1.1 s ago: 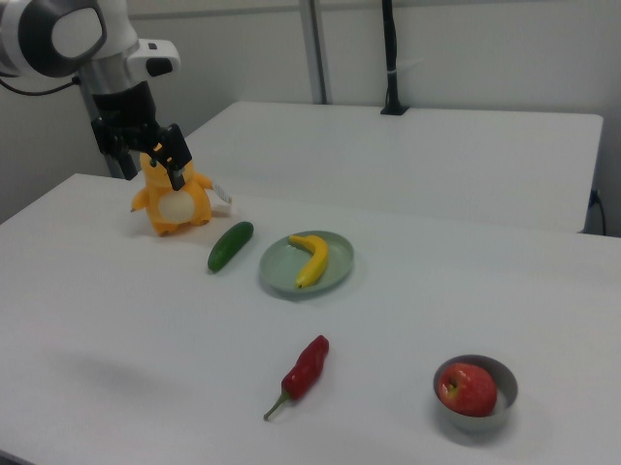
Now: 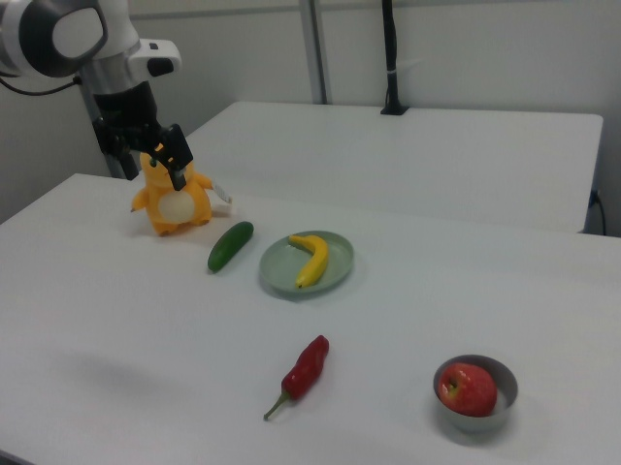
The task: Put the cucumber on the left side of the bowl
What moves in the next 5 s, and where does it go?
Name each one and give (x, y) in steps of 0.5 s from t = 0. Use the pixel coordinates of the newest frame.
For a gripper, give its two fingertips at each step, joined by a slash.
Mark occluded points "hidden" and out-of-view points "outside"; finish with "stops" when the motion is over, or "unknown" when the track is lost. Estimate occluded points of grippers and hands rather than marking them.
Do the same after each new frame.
green cucumber: (230, 245) (230, 245) (230, 245) (230, 245) (230, 245) (230, 245) (230, 245) (231, 240) (237, 220) (243, 199) (246, 184)
gripper: (178, 187)/(135, 178) (184, 188)/(139, 180) (178, 204)/(132, 198) (199, 188)/(157, 180) (214, 191)/(179, 184) (233, 222)/(202, 215) (243, 244)/(213, 239) (241, 246)/(220, 243) (240, 245)/(225, 243) (247, 209)/(231, 207) (259, 181)/(244, 176)

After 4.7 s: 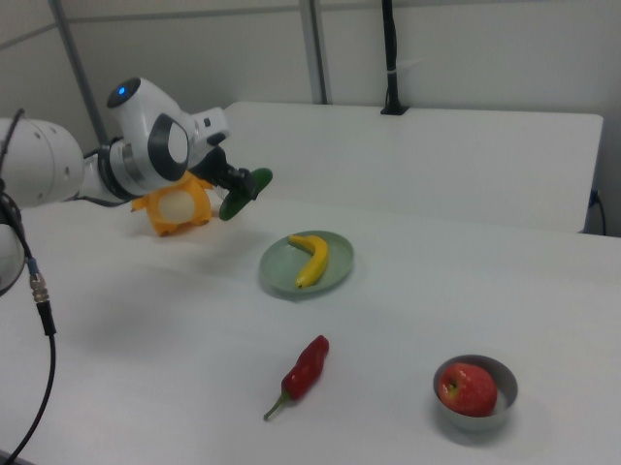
green cucumber: (244, 193) (247, 180) (274, 212) (315, 268) (356, 325) (389, 372) (397, 384) (405, 396) (409, 403) stops
gripper: (253, 196)/(238, 193) (258, 178)/(244, 172) (279, 196)/(257, 193) (330, 259)/(302, 256) (376, 330)/(346, 327) (410, 377)/(381, 376) (422, 389)/(390, 388) (434, 379)/(379, 379) (387, 298)/(330, 292) (280, 206)/(233, 184) (198, 174)/(160, 153)

